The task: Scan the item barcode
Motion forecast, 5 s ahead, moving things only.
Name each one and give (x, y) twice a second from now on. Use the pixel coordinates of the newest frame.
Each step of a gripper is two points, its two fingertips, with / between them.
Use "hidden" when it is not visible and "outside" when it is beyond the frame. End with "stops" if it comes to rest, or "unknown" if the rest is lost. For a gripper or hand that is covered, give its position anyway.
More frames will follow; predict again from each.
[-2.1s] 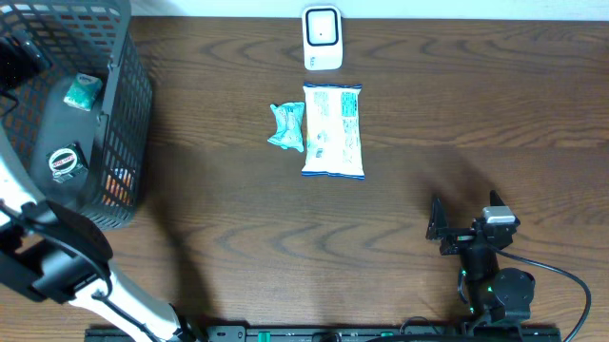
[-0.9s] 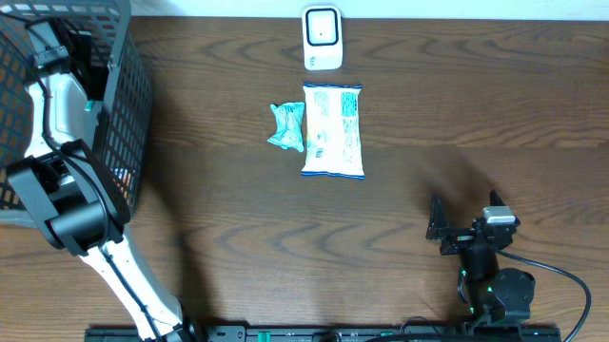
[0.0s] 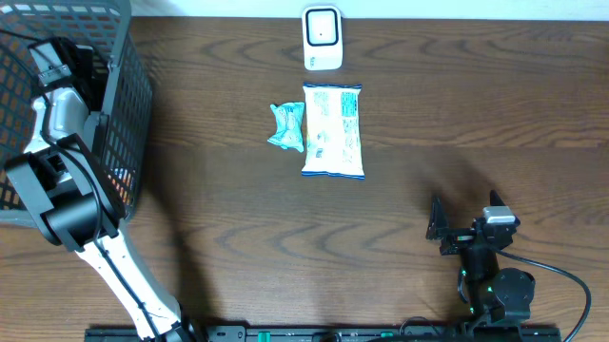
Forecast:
small teal tissue pack: hidden hidden hidden (215, 48) hidden (254, 121) (262, 132) stops
robot's left gripper: (80, 95)/(87, 96) (67, 85)/(70, 84) (21, 30)/(25, 28) (202, 49)/(205, 48) (240, 88)/(243, 88) (247, 116)/(264, 116) (230, 113)/(261, 112) (51, 42)/(107, 13) outside/(25, 108) (42, 171)/(82, 148) (82, 197)/(115, 174)

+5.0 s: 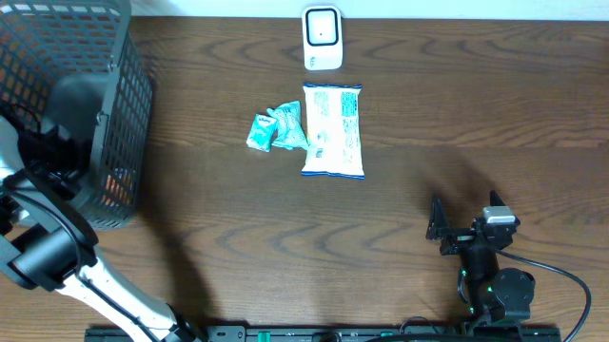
small orange tissue pack: (118, 186) (110, 182) (87, 167) (30, 92) (99, 40) (207, 58) (233, 89) (227, 105) (222, 122) stops
robot's left gripper: (79, 196)/(113, 173) (110, 195)/(117, 189) (94, 176)/(95, 175) outside (67, 28)/(69, 27) (218, 59)/(220, 59) (229, 105)/(230, 105) (222, 110)/(224, 110) (206, 114)/(236, 112) (88, 43)/(130, 25) outside/(3, 83)

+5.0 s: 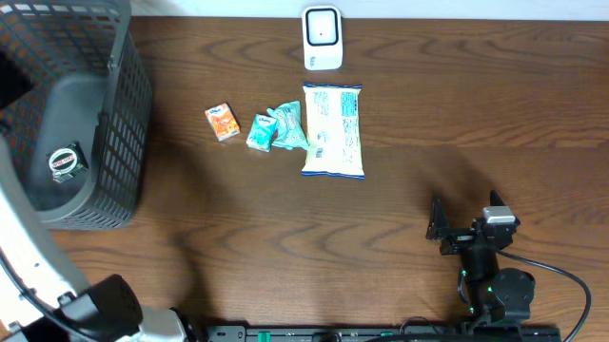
robot's left gripper: outside/(3, 83) outside/(28, 139) (31, 159)/(64, 139) (44, 165)/(79, 144) (47, 166)/(82, 146) (53, 168)/(85, 150) (58, 167)/(81, 153) (4, 112)/(30, 92) (154, 24)/(182, 15) (333, 85)/(361, 84) (361, 107)/(389, 107)

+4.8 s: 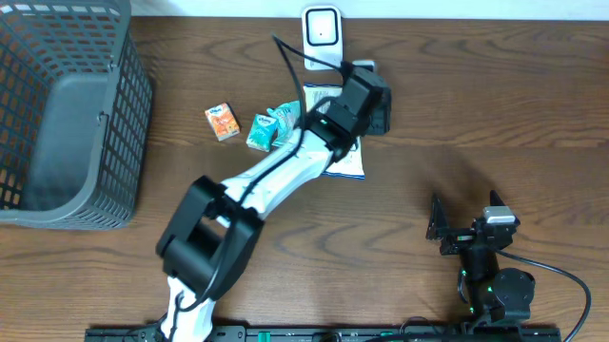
robot's left gripper: (360, 103)/(386, 105) (354, 107)/(396, 106) (287, 91)/(332, 88) (183, 125)/(229, 111) (168, 126)/(214, 110) stops
robot's right gripper: (435, 195)/(487, 192) (435, 195)/(487, 192) (435, 195)/(487, 192) (435, 195)/(487, 192) (435, 195)/(487, 192) (435, 195)/(487, 192) (435, 195)/(487, 192) (435, 195)/(487, 192) (435, 195)/(487, 192) (438, 189)/(490, 184) (452, 216)/(500, 184)

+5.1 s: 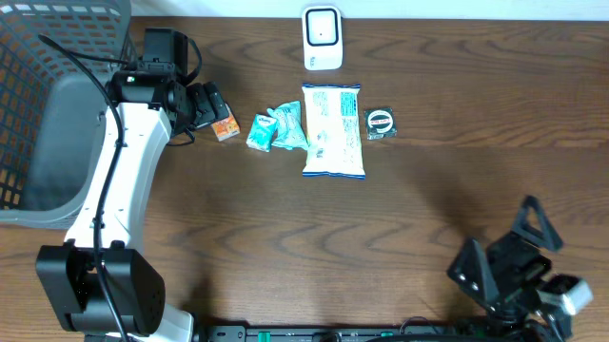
dark square packet with round white label: (380, 123) (380, 123) (380, 123) (380, 123) (380, 123) (380, 123) (380, 123) (380, 123) hidden (415, 122) hidden
robot's right gripper: (471, 235)/(523, 198) (477, 190)/(553, 161) (401, 104)/(443, 70) (376, 103)/(395, 92) (360, 104)/(366, 105) (343, 95)/(377, 102) (342, 105)/(372, 109) (356, 104)/(360, 104) (364, 126)/(364, 126) (401, 123)/(408, 124) (355, 121)/(389, 129)

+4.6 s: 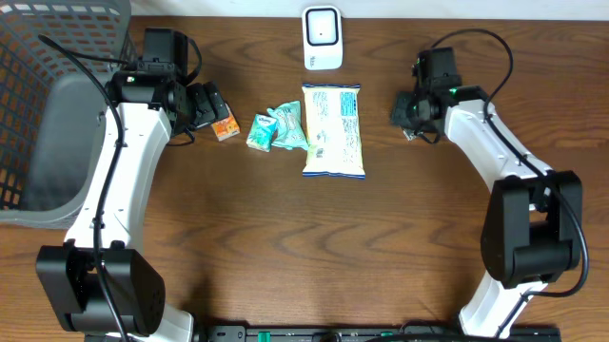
large white snack bag with blue edges: (333, 130) (329, 130) (325, 129) (330, 127) (355, 100) (357, 61) (358, 66) (368, 73) (371, 48) (389, 59) (377, 63)
robot's right gripper: (390, 112)/(411, 117) (349, 122)/(381, 130) (335, 126)/(365, 134) (327, 134)/(327, 134) (360, 94)/(360, 94) (358, 67)/(358, 67) (358, 72)/(358, 72) (359, 83)/(359, 83) (369, 53)/(369, 53) (388, 69)/(388, 69) (369, 71)/(369, 71)

